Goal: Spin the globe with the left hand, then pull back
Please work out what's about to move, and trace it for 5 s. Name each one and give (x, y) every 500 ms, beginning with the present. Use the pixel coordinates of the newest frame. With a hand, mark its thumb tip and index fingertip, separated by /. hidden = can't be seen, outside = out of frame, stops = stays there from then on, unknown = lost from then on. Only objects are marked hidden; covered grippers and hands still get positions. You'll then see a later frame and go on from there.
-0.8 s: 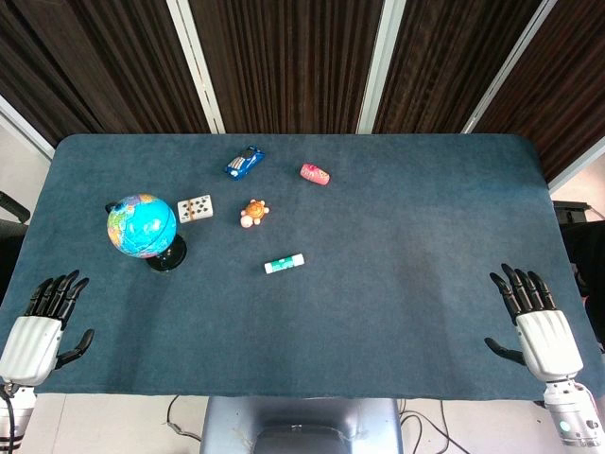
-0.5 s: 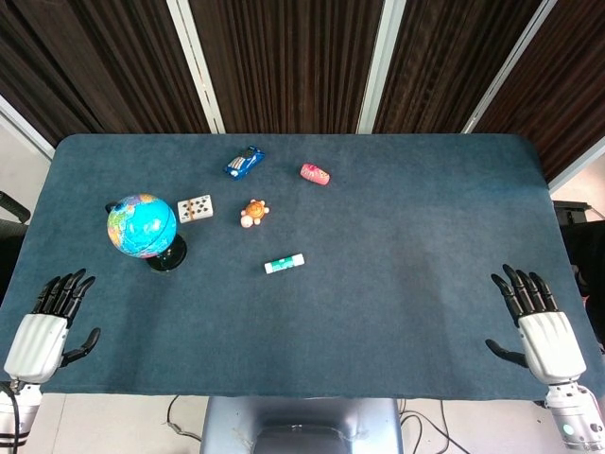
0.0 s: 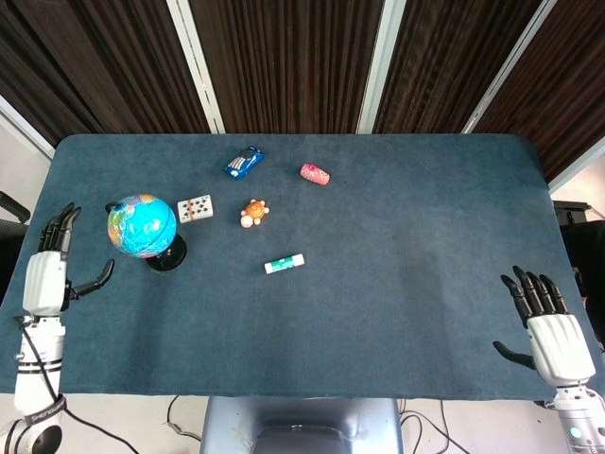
left robot hand: (112, 260)/(79, 208) (133, 242)/(104, 194) (142, 231)/(114, 187) (133, 232)/(104, 189) (122, 235)/(90, 194) (113, 235)/(82, 196) (122, 236)/(92, 192) (136, 236)/(106, 187) (144, 231)/(115, 184) (135, 232)/(106, 186) (124, 234)/(93, 189)

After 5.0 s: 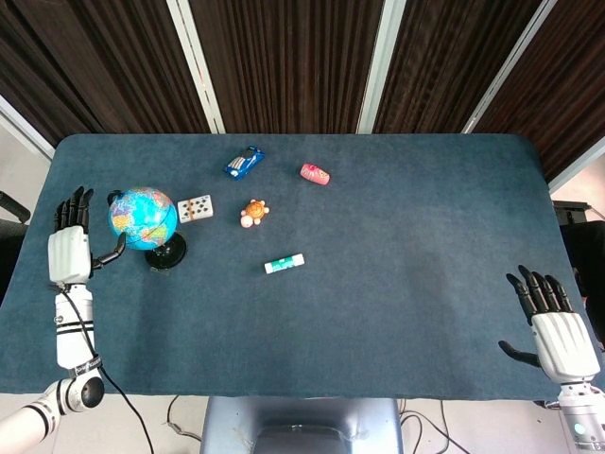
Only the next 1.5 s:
left robot hand: (124, 234)/(93, 189) (114, 234)/(83, 190) (109, 232)/(78, 191) (88, 246)/(59, 202)

